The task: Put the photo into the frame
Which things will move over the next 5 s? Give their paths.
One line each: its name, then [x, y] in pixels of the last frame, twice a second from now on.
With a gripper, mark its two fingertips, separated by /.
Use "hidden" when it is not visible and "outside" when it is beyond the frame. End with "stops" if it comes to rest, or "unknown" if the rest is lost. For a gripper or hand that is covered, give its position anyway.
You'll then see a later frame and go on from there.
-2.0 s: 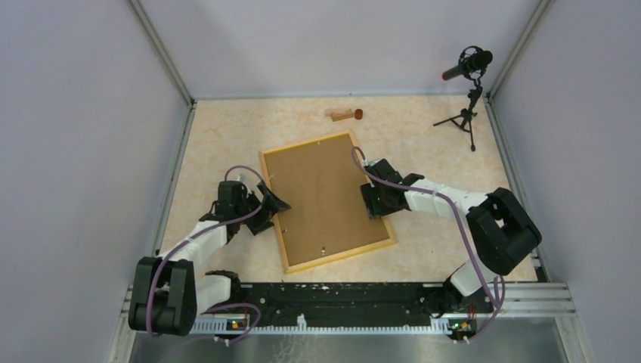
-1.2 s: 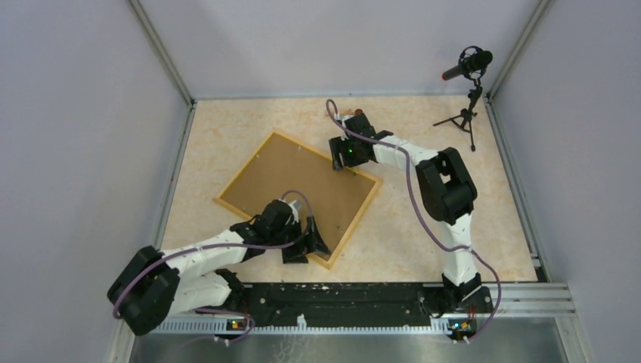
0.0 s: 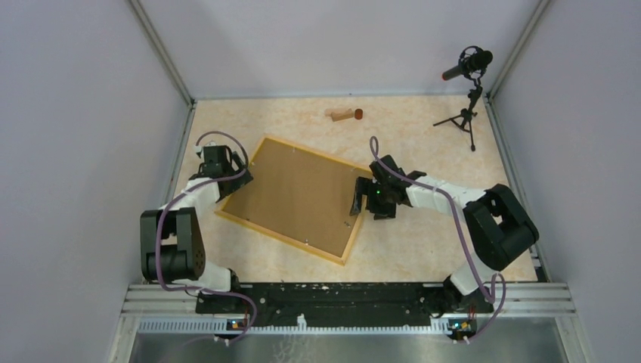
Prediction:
yellow picture frame: [301, 195] [305, 198] [309, 201] [309, 201] [309, 201] [309, 201] [314, 199] [316, 196] [316, 196] [317, 193] [325, 198]
robot's left gripper: [226, 193]/[247, 179] [232, 198]/[253, 184] [235, 207]/[256, 193] [236, 207]/[256, 193] [235, 208]/[256, 194] [234, 213]/[254, 197] [244, 220]/[262, 204] [263, 226]/[282, 213] [264, 161]/[287, 152] [270, 182]/[291, 173] [283, 206]/[303, 199]
robot's right gripper: [351, 213]/[374, 217] [351, 215]/[373, 216] [361, 224]/[379, 220] [362, 227]/[380, 221] [369, 223]/[375, 222] [371, 222]/[374, 222] [359, 196]/[377, 196] [355, 170]/[380, 168] [368, 208]/[390, 217] [373, 200]/[385, 206] [386, 179]/[387, 179]

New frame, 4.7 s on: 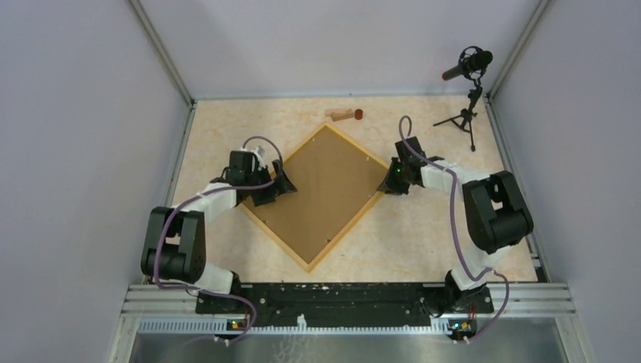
yellow picture frame: [319, 192] [330, 204] [334, 212] [330, 212] [330, 212] [331, 208] [333, 186] [333, 183] [335, 183] [339, 180] [356, 172]
robot's left gripper: [276, 199]/[296, 190] [291, 196]/[309, 193] [331, 195]/[354, 196] [342, 199]/[367, 205] [321, 195]/[347, 199] [333, 203]/[355, 213] [350, 214]/[370, 226] [356, 219]/[375, 243] [344, 213]/[355, 231] [347, 213]/[350, 218] [365, 199]/[370, 206]
robot's right gripper: [383, 189]/[385, 191] [388, 175]/[389, 176] [387, 174]/[388, 174] [379, 175]/[390, 182] [375, 212]/[387, 214] [382, 214]/[383, 214] [378, 205]/[379, 206] [377, 205]/[378, 206] [376, 206]/[377, 207] [374, 194]/[378, 198] [416, 99]/[443, 112]

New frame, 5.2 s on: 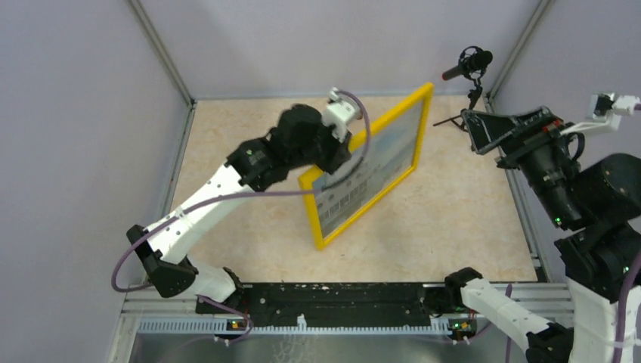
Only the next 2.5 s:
yellow picture frame: [369, 165] [383, 173] [397, 191] [403, 199] stops
robot's left gripper: [346, 152]/[351, 157] [346, 142]/[349, 143] [367, 152]/[368, 152] [363, 158]/[367, 157] [323, 109]/[339, 111] [250, 75]/[278, 101]
robot's right gripper: [465, 107]/[491, 117] [452, 113]/[481, 125] [438, 118]/[469, 128] [434, 125]/[465, 134] [453, 127]/[489, 135] [495, 126]/[535, 132]

